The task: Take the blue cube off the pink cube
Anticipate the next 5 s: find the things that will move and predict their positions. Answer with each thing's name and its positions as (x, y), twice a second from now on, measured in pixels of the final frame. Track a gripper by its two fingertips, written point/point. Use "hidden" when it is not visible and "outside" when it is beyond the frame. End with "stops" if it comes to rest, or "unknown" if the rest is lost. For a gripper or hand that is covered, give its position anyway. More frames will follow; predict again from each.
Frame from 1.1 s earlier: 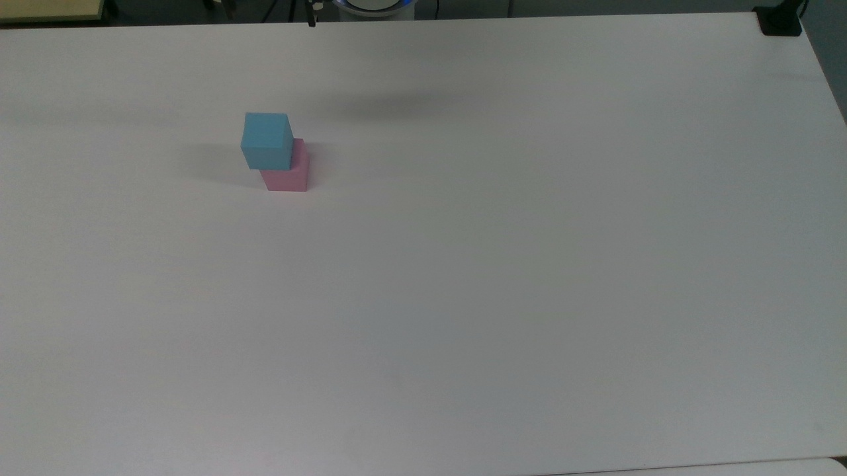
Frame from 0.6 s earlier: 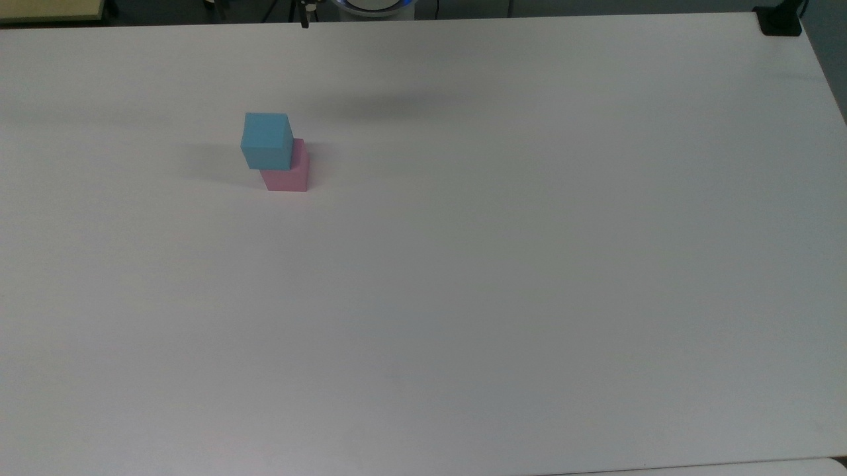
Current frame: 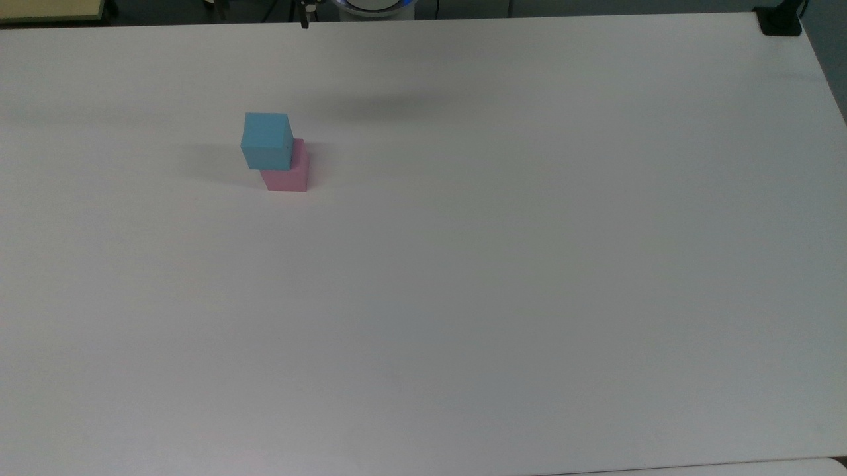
blue cube: (267, 140) (267, 140) (267, 140) (267, 140) (267, 140) (269, 141) (273, 141) (382, 120) (471, 131) (484, 146) (484, 148)
gripper: (231, 20)/(301, 26) (222, 17)/(292, 25) (219, 16)/(290, 24) (216, 24)/(287, 32) (209, 109)/(274, 120) (234, 125)/(293, 130) (260, 139)/(300, 142) (346, 107)/(384, 106) (465, 133)/(499, 129) (472, 154)/(513, 148) (430, 101)/(492, 97)

